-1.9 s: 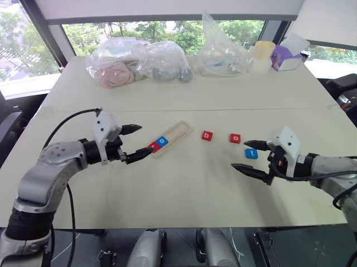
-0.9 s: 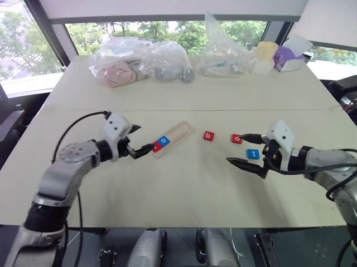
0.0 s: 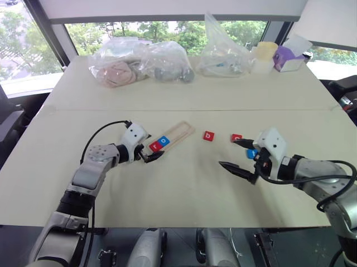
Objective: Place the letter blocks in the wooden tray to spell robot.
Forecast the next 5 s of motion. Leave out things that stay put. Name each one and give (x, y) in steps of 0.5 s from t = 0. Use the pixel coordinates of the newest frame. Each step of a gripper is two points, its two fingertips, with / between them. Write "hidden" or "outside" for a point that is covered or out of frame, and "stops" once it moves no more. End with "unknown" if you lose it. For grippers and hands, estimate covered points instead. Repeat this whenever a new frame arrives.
wooden tray: (171, 139) (171, 139) (171, 139) (174, 148) (181, 175) (183, 176) (185, 177) (182, 177) stops
red letter r block: (156, 146) (156, 146) (157, 147) (160, 152) (163, 175) (165, 175) (168, 176) (164, 177) stops
blue letter o block: (163, 141) (164, 141) (165, 141) (172, 145) (180, 173) (182, 174) (185, 175) (181, 175) stops
red letter b block: (209, 136) (209, 136) (208, 136) (208, 136) (210, 137) (210, 137) (210, 137) (205, 137) (203, 136) (202, 136) (201, 134)
red letter o block: (237, 139) (237, 139) (236, 139) (235, 139) (238, 140) (238, 140) (238, 140) (232, 138) stops
blue letter t block: (253, 154) (252, 154) (252, 154) (252, 154) (254, 155) (254, 155) (253, 156) (249, 153) stops
left gripper: (151, 136)/(165, 151) (153, 139)/(166, 154) (155, 139)/(168, 155) (156, 146)/(166, 161) (162, 166)/(165, 188) (165, 165)/(167, 189) (168, 165)/(170, 191) (159, 150)/(164, 176) (155, 144)/(165, 170) (155, 143)/(166, 168) (151, 145)/(161, 170)
right gripper: (233, 141)/(218, 162) (232, 142)/(218, 163) (232, 142)/(218, 162) (232, 142)/(218, 163) (231, 143)/(217, 164) (230, 142)/(216, 164) (228, 142)/(215, 164) (216, 127)/(205, 148) (205, 128)/(199, 147) (202, 128)/(197, 146) (199, 128)/(197, 140)

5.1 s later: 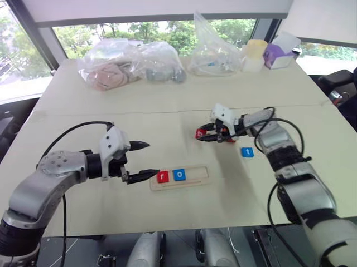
blue letter o block: (179, 175) (178, 174) (178, 174) (177, 175) (177, 175) (176, 175) (174, 175) (172, 175) (170, 175) (170, 174) (170, 170)
red letter b block: (201, 133) (200, 171) (191, 173) (187, 172) (189, 173) (188, 173) (186, 175) (183, 174) (181, 174) (181, 173) (181, 171)
left gripper: (150, 145)/(160, 170) (149, 144)/(159, 169) (149, 144)/(159, 169) (148, 142)/(159, 167) (148, 141)/(160, 166) (150, 141)/(161, 166) (151, 140)/(162, 165) (151, 140)/(162, 165) (151, 140)/(163, 165) (152, 138)/(164, 163) (154, 137)/(165, 163)
right gripper: (199, 129)/(197, 139) (195, 164)/(198, 178) (187, 166)/(189, 180) (184, 166)/(186, 179) (184, 166)/(187, 180) (183, 167)/(185, 180) (181, 168)/(182, 181) (179, 167)/(180, 180) (177, 167)/(179, 180) (177, 167)/(178, 183) (176, 162)/(179, 187)

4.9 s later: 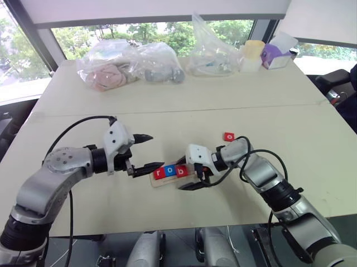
right gripper: (175, 164)/(178, 189) (179, 157)/(182, 182) (179, 157)/(182, 182) (179, 156)/(180, 180) (180, 155)/(179, 178) (180, 154)/(177, 177) (178, 150)/(176, 172) (193, 145)/(187, 162) (216, 136)/(203, 146) (235, 130)/(218, 133) (231, 129)/(218, 133)

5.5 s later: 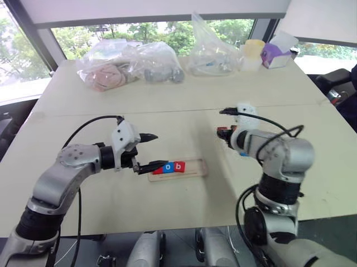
red letter o block: (223, 131) (228, 152) (232, 166) (234, 167) (235, 167) (237, 168) (230, 166) (201, 169) (198, 166) (193, 167) (192, 166)
right gripper: (228, 129)/(218, 132) (234, 147)/(219, 152) (239, 159)/(218, 166) (233, 155)/(221, 172) (228, 155)/(228, 178) (231, 156)/(235, 179) (229, 159)/(230, 174) (202, 161)/(204, 175) (199, 160)/(200, 173) (194, 160)/(195, 173) (192, 159)/(194, 172)

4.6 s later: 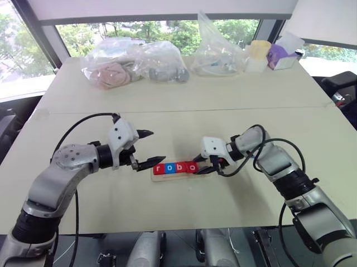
blue letter t block: (250, 153) (250, 153) (250, 153) (250, 153) (249, 153) (249, 153) (249, 153) (250, 153) (249, 152) (244, 154) (234, 161)
left gripper: (154, 133)/(166, 157) (154, 133)/(166, 157) (155, 133)/(167, 157) (156, 132)/(168, 156) (157, 132)/(169, 156) (157, 131)/(169, 156) (156, 131)/(168, 155) (158, 131)/(169, 155) (161, 130)/(172, 154) stops
right gripper: (192, 160)/(194, 174) (192, 159)/(194, 171) (193, 155)/(195, 169) (192, 140)/(194, 163) (200, 140)/(199, 162) (194, 142)/(194, 165) (213, 131)/(211, 155) (251, 127)/(230, 135) (257, 146)/(237, 152) (250, 149)/(234, 153) (239, 158)/(228, 160)

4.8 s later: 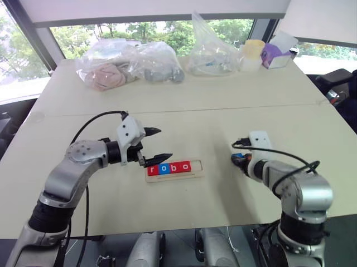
blue letter t block: (238, 157) (228, 165) (230, 169) (229, 170) (229, 169) (222, 168) (206, 167) (198, 165) stops
left gripper: (161, 131)/(173, 154) (163, 132)/(174, 156) (165, 133)/(175, 157) (163, 131)/(173, 155) (154, 136)/(163, 161) (148, 143)/(155, 169) (148, 142)/(155, 168) (148, 142)/(155, 168) (148, 141)/(155, 167) (148, 139)/(157, 164) (148, 137)/(158, 162)
right gripper: (243, 155)/(232, 157) (233, 162)/(222, 165) (239, 150)/(223, 162) (235, 152)/(229, 173) (229, 159)/(231, 180) (221, 161)/(222, 174) (205, 160)/(206, 173) (198, 159)/(199, 172) (196, 158)/(198, 171) (194, 157)/(197, 174) (192, 147)/(195, 170)

